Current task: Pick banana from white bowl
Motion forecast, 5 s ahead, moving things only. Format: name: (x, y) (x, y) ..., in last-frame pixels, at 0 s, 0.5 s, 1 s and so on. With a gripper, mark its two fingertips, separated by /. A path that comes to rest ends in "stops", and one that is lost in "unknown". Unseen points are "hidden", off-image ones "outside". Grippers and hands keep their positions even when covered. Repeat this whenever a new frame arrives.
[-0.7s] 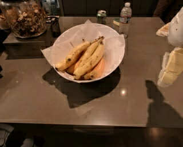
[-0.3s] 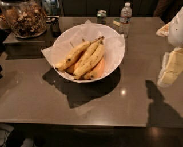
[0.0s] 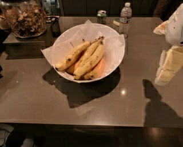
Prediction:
robot gripper: (159, 83)/(154, 32) (140, 73)/(127, 24) (128, 67)/(110, 21) (120, 64)/(101, 18) (116, 59)/(100, 16) (106, 54)/(90, 15) (101, 53)/(86, 15) (98, 53)/(85, 17) (95, 51)/(84, 21) (91, 48)/(84, 27) (89, 50)/(82, 28)

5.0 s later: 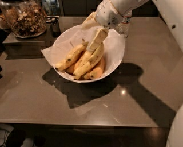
spotted yellow banana: (79, 49) (79, 49) (79, 49) (79, 49) (79, 49) (79, 49) (79, 49) (80, 48) (83, 45) (89, 44) (96, 45)
robot gripper: (89, 50)/(82, 28) (87, 51)/(80, 30) (84, 53)/(77, 32) (82, 54)/(75, 34) (81, 56)/(74, 36) (79, 57)/(73, 38) (78, 54)/(73, 41) (78, 52)/(75, 42) (82, 50)/(80, 40) (89, 49)/(87, 39) (95, 50)/(94, 38)

